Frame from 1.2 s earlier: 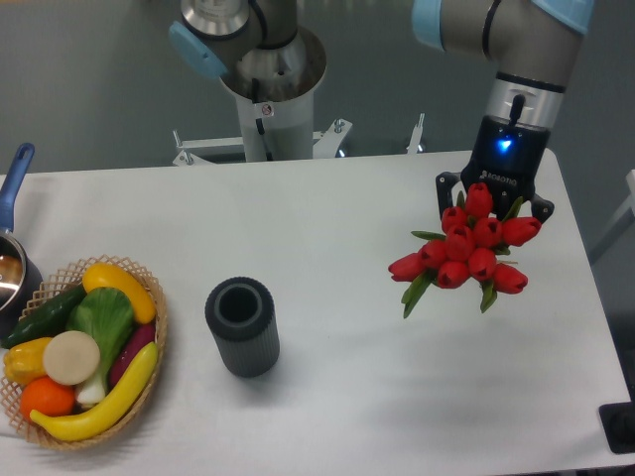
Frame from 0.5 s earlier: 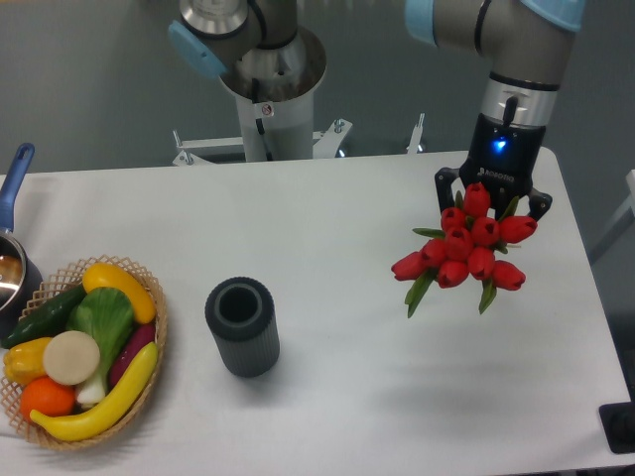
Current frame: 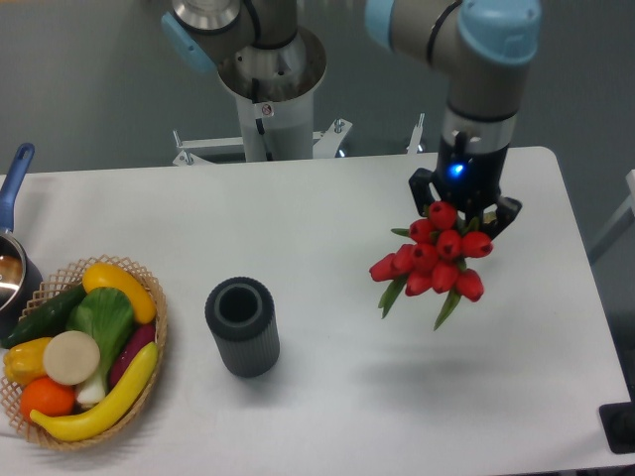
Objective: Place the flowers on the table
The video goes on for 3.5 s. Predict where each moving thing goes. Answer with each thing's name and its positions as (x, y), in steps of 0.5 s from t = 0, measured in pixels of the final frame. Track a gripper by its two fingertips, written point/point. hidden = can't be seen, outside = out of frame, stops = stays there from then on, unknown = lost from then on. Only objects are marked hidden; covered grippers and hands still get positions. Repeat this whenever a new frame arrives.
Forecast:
red tulip bouquet: (438, 256) (424, 275) (418, 298) (417, 314) (419, 327) stops
gripper: (470, 250)/(442, 240) (447, 259)/(424, 246) (438, 300)/(418, 285) (434, 304)/(413, 288) (452, 318)/(407, 286) (493, 316)/(436, 290) (519, 271)/(466, 238) (525, 237)/(477, 203)

